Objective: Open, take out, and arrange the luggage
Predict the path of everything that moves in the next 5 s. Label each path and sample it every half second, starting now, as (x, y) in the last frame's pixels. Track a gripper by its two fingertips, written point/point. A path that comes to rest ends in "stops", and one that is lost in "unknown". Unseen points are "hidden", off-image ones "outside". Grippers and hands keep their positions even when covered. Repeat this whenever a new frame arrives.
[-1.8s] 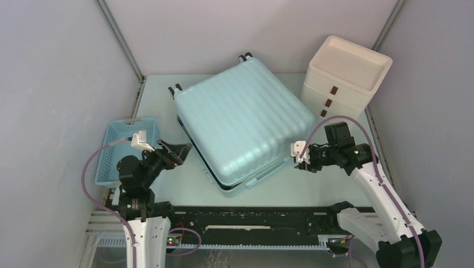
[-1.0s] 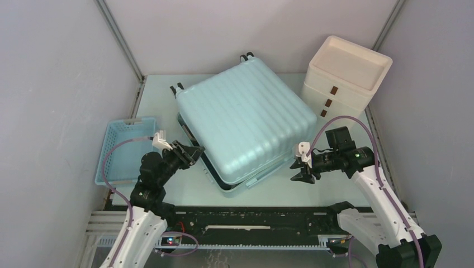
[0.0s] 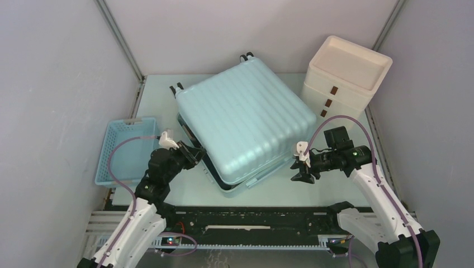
light blue hard-shell suitcase: (244, 124) (244, 124) (244, 124) (244, 124) (244, 124) (246, 124) (249, 121) (253, 117) (255, 116) stops
robot's left gripper: (204, 151)/(206, 150) (202, 151)/(202, 151) (200, 152)/(200, 152) (202, 151)/(203, 150) (201, 151)/(203, 150) (203, 152)/(207, 150) (208, 145)/(214, 141) (214, 125)/(220, 121) (218, 115)/(223, 112) (221, 107)/(225, 103) (224, 96)/(228, 90)
robot's right gripper: (291, 179)/(291, 168) (291, 179)/(291, 168) (291, 179)/(291, 169) (291, 180)/(290, 169) (291, 180)/(290, 169) (289, 182)/(288, 170) (292, 165)/(292, 149) (285, 148)/(287, 126) (287, 145)/(291, 123) (290, 147)/(294, 125) (288, 135)/(298, 114)

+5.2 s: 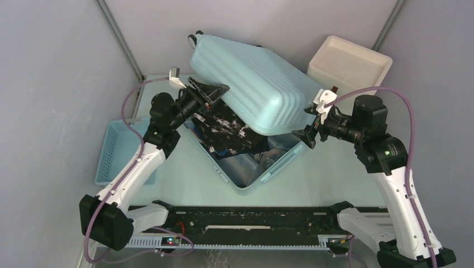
light blue hard-shell suitcase: (256, 111) (256, 108) (255, 108) (244, 107) (217, 104) (219, 98) (221, 90) (223, 88) stops
black and white mottled garment: (227, 129) (227, 129) (226, 129) (222, 126) (210, 120) stops
robot's left gripper: (225, 92)/(228, 87) (223, 85)/(223, 85) (219, 88)/(219, 88) (203, 92)/(203, 92) (192, 89)/(192, 89) (198, 67)/(198, 67) (203, 41)/(203, 41) (206, 22)/(206, 22) (208, 13)/(208, 13) (205, 13)/(207, 7) (204, 8)/outside
robot's right gripper: (293, 131)/(305, 110) (314, 132)/(330, 119) (319, 130)/(331, 128) (298, 115)/(309, 112) (279, 91)/(290, 87) (303, 100)/(316, 92) (292, 143)/(298, 128) (289, 143)/(296, 129) (282, 141)/(290, 131) (278, 139)/(287, 130) (279, 137)/(289, 129)

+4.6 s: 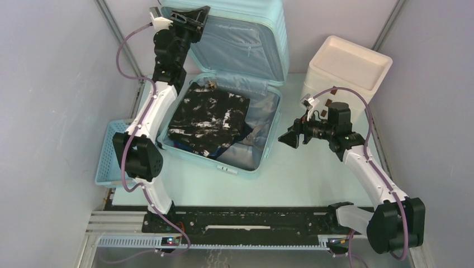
robot's left gripper: (204, 15)/(206, 7) (205, 4)/outside outside outside (211, 8)/outside (178, 64)/(191, 60) (207, 87)/(217, 84) (222, 83)/(236, 80) (217, 87)/(233, 89) (200, 95)/(222, 102) (199, 97)/(220, 103)
robot's right gripper: (278, 139)/(287, 130) (280, 136)/(289, 128) (280, 134)/(291, 127) (281, 133)/(292, 126) (282, 134)/(293, 126) (292, 137)/(301, 126) (301, 136)/(310, 126) (300, 137)/(309, 126) (300, 137)/(308, 127) (302, 138)/(311, 125) (305, 138)/(316, 125)

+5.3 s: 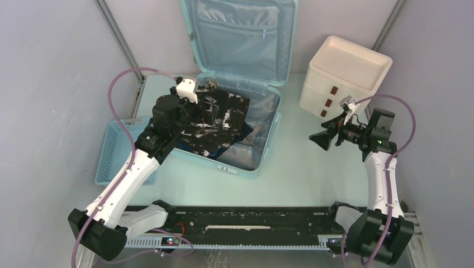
robot's left gripper: (195, 100)/(217, 106) (193, 98)/(215, 105) (190, 98)/(213, 104) (177, 97)/(199, 100) (146, 117)/(158, 115) (142, 137)/(154, 134) (141, 137)/(153, 134) (151, 116)/(168, 111) (170, 125)/(185, 119) (165, 122)/(180, 117) (177, 127)/(180, 126)
robot's right gripper: (310, 136)/(321, 124) (314, 119)/(329, 112) (319, 96)/(338, 102) (292, 117)/(306, 110) (293, 125)/(302, 115) (290, 127)/(298, 117) stops

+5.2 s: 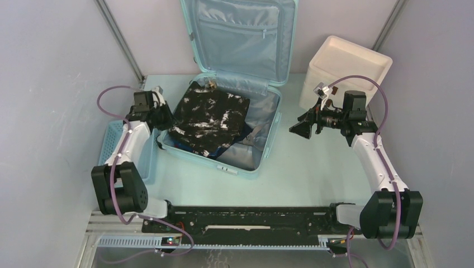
black and white mottled garment: (210, 120) (211, 119) (216, 118) (210, 118) (194, 119) (162, 129) (142, 137) (132, 146) (131, 149) stops
robot's left gripper: (178, 123)/(178, 123) (180, 118)/(180, 118) (189, 119)/(189, 119) (182, 118)/(182, 118) (155, 124)/(155, 124) (130, 139)/(130, 139) (105, 146)/(105, 146) (97, 154)/(98, 154) (84, 156)/(96, 138) (134, 117)/(152, 108) (203, 111)/(221, 115)

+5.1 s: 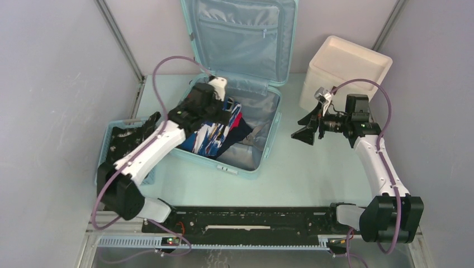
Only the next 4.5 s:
robot's left gripper: (212, 109)/(230, 115) (215, 116)/(232, 124) (218, 123)/(231, 131) (222, 127)/(223, 128) (221, 123)/(221, 123) (223, 126)/(223, 126) (225, 125)/(225, 125) stops
robot's right gripper: (292, 135)/(298, 122) (290, 136)/(296, 124) (290, 137)/(296, 125) (290, 137)/(296, 125) (290, 137)/(296, 125) (289, 137)/(295, 125) (289, 138)/(294, 126) (287, 139)/(292, 127) (280, 138)/(285, 125) (269, 125)/(273, 112)

